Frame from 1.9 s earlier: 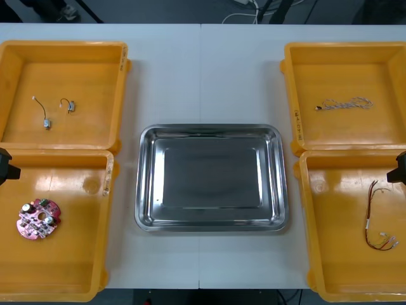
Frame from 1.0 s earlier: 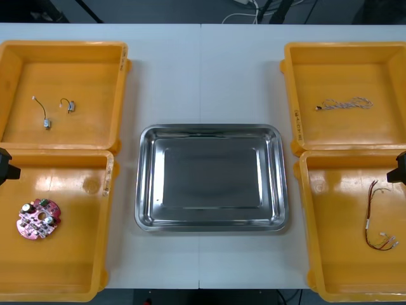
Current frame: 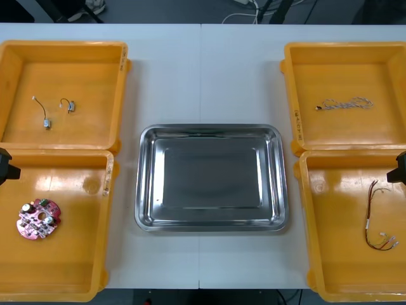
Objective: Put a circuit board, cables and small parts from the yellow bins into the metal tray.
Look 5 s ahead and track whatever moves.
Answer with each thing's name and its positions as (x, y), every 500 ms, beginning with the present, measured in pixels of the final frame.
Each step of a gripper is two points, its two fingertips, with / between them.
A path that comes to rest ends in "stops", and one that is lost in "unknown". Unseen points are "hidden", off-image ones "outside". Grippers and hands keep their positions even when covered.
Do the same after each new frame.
robot's left gripper: (19, 175)/outside (19, 175)/outside (19, 175)/outside (19, 175)/outside (19, 175)/outside (19, 175)/outside (17, 182)/outside (6, 182)/outside (0, 180)/outside (9, 176)/outside (21, 183)/(7, 169)
robot's right gripper: (388, 179)/outside (388, 179)/outside (388, 179)/outside (388, 179)/outside (388, 179)/outside (388, 179)/outside (391, 172)/outside (388, 178)/outside (380, 197)/(403, 202) (369, 203)/(390, 208) (364, 215)/(386, 218)

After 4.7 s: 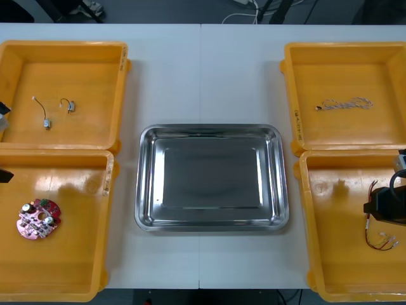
round red circuit board: (39, 219) (39, 219) (39, 219) (39, 219) (39, 219) (39, 219) (39, 219) (39, 220) (37, 221) (28, 220) (28, 208)
red, black and yellow cable: (377, 220) (377, 220) (377, 220) (377, 220) (377, 220) (376, 220) (375, 217) (373, 215) (378, 207) (396, 188) (402, 170)
robot's left gripper: (12, 178)/outside (26, 186)/(12, 172) (43, 198)/(30, 184) (45, 207)/(33, 193) (50, 209)/(38, 195) (50, 210)/(38, 196) (50, 209)/(38, 196) (48, 204)/(47, 202) (48, 204)/(47, 202) (35, 203)/(34, 201) (36, 190)/(34, 188)
robot's right gripper: (364, 210)/(386, 214) (363, 215)/(385, 219) (358, 217)/(379, 222) (357, 217)/(378, 222) (355, 221)/(376, 226) (363, 223)/(365, 223) (364, 222)/(364, 222) (363, 216)/(364, 216) (378, 210)/(378, 210) (394, 197)/(395, 197) (405, 185)/outside

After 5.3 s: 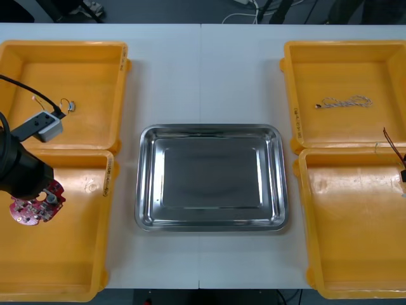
round red circuit board: (37, 201) (86, 187) (131, 186) (149, 198) (167, 201) (175, 202) stops
red, black and yellow cable: (400, 163) (383, 163) (350, 161) (335, 161) (328, 165) (324, 167) (324, 168) (324, 168) (324, 168) (324, 169) (301, 175)
robot's left gripper: (45, 180)/(42, 178) (89, 166)/(87, 165) (131, 163)/(129, 162) (150, 178)/(147, 176) (168, 180)/(166, 179) (175, 182)/(172, 181) (174, 183)/(172, 182) (174, 182)/(172, 181) (175, 183)/(171, 181) (182, 186)/(165, 178) (182, 184)/(164, 176)
robot's right gripper: (403, 178)/(404, 177) (386, 169)/(386, 169) (354, 171)/(355, 170) (337, 170)/(338, 169) (328, 175)/(329, 175) (328, 175)/(328, 175) (327, 176)/(328, 176) (327, 177)/(328, 176) (328, 177)/(328, 176) (327, 177)/(328, 177) (315, 179)/(315, 178)

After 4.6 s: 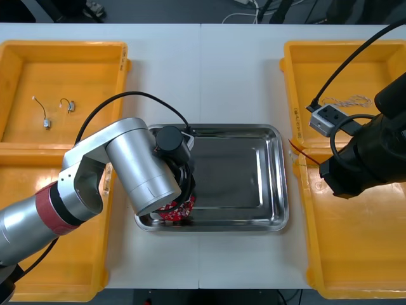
red, black and yellow cable: (324, 170) (296, 176) (268, 183) (244, 190) (248, 192) (242, 194) (242, 196) stops
robot's left gripper: (183, 186)/(164, 178) (180, 182)/(161, 174) (154, 153)/(132, 148) (107, 122)/(83, 121) (66, 111)/(42, 110) (38, 110)/(14, 111) (34, 108)/(12, 108) (33, 110)/(12, 110) (42, 117)/(22, 117) (44, 119)/(24, 119) (50, 123)/(31, 123)
robot's right gripper: (327, 178)/(328, 177) (308, 179)/(308, 179) (273, 185)/(273, 185) (259, 191)/(259, 191) (262, 188)/(262, 188) (251, 191)/(251, 191) (248, 197)/(248, 196) (248, 203)/(250, 183) (254, 202)/(257, 181) (278, 182)/(284, 161) (327, 139)/(339, 120)

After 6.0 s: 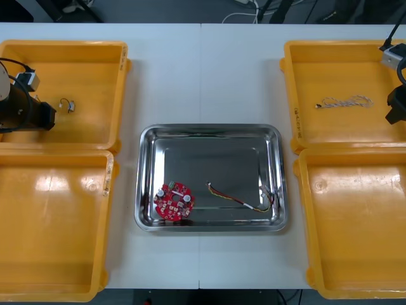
small silver part with black lead: (45, 116) (37, 109) (29, 102) (51, 93) hidden hidden hidden hidden hidden hidden hidden
robot's left gripper: (47, 126)/(43, 126) (47, 130)/(43, 130) (30, 118)/(25, 117) (51, 110)/(46, 109) (107, 116)/(103, 114) (151, 139)/(147, 138) (167, 146)/(163, 144) (172, 153)/(168, 152) (172, 156)/(169, 155) (179, 158)/(166, 154) (182, 159)/(164, 153)
robot's right gripper: (389, 121)/outside (380, 109)/(402, 103) (357, 95)/(379, 92) (352, 94)/(374, 96) (357, 87)/(376, 97) (351, 76)/(365, 90) (342, 88)/(353, 103) (340, 89)/(348, 105) (336, 99)/(343, 114) (333, 97)/(340, 113) (329, 98)/(335, 114)

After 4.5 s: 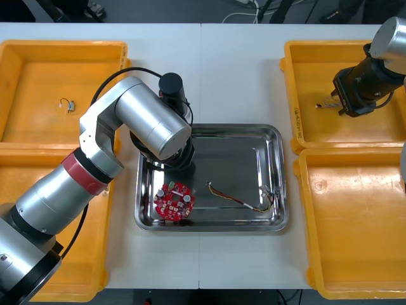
white twisted cable: (344, 102) (344, 102) (344, 103) (343, 103) (349, 102) (359, 89) (363, 69) (343, 65) (311, 83) (277, 107) (251, 125)
robot's left gripper: (179, 158)/(166, 154) (182, 159)/(164, 153) (168, 154)/(149, 148) (143, 130)/(121, 129) (104, 116)/(83, 113) (80, 119)/(58, 118) (75, 109)/(54, 107) (74, 103)/(54, 103) (73, 107)/(54, 105) (75, 107)/(56, 106) (77, 110)/(58, 108)
robot's right gripper: (333, 97)/(340, 113) (329, 98)/(335, 114) (327, 97)/(332, 114) (328, 108)/(328, 108) (335, 109)/(335, 109) (348, 98)/(348, 99) (357, 79)/(357, 79) (346, 73)/(347, 73) (308, 83)/(308, 83) (288, 108)/(289, 108) (260, 124)/(260, 123)

